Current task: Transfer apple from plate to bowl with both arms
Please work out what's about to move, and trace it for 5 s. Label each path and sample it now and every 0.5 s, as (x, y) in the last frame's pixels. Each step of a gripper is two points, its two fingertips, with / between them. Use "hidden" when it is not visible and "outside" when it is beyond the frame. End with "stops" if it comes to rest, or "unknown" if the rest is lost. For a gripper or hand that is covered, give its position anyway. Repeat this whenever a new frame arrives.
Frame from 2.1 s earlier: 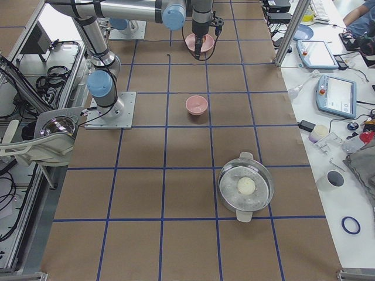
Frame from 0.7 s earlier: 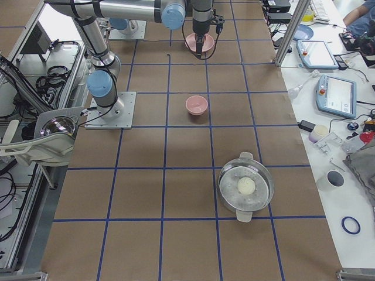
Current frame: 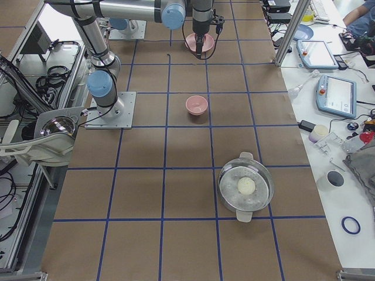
pink bowl: (197, 105) (197, 105) (197, 105) (197, 105) (197, 105) (197, 105) (197, 105) (197, 105) (197, 105) (197, 103) (195, 88)
robot's left gripper: outside outside outside outside outside outside (200, 9)/(204, 16) (199, 22)/(202, 29) (198, 30)/(202, 37) (199, 33)/(203, 40) (199, 36)/(203, 42)
robot's right gripper: (201, 45)/(199, 57) (200, 46)/(198, 58) (200, 46)/(198, 58) (201, 48)/(199, 60) (203, 59)/(203, 71) (202, 84)/(203, 98) (202, 100)/(204, 114) (198, 107)/(199, 121) (197, 112)/(198, 119) (197, 112)/(197, 113) (197, 93)/(196, 94)

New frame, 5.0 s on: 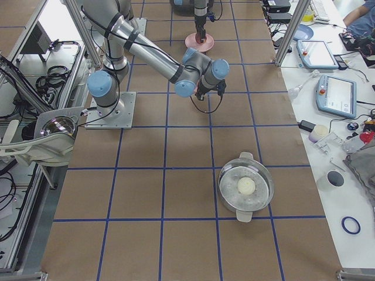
pink bowl: (195, 88) hidden hidden hidden (190, 74) stops
red apple: (200, 37) (201, 34) (202, 30) hidden hidden hidden hidden (192, 69) (192, 71) stops
robot's left gripper: (199, 36)/(203, 42) (201, 34)/(203, 40) (201, 28)/(203, 33) (203, 23)/(205, 29) (199, 30)/(200, 36) (192, 45)/(194, 51) (192, 59)/(194, 65) (192, 65)/(195, 71) (192, 65)/(195, 73) (195, 55)/(198, 63) (203, 23)/(204, 31)
robot's right gripper: (197, 94)/(197, 95) (194, 78)/(194, 79) (189, 80)/(189, 81) (196, 72)/(195, 79) (210, 57)/(208, 71) (216, 67)/(212, 81) (216, 70)/(211, 84) (215, 73)/(210, 87) (215, 74)/(210, 88) (214, 74)/(209, 88) (212, 64)/(208, 77)

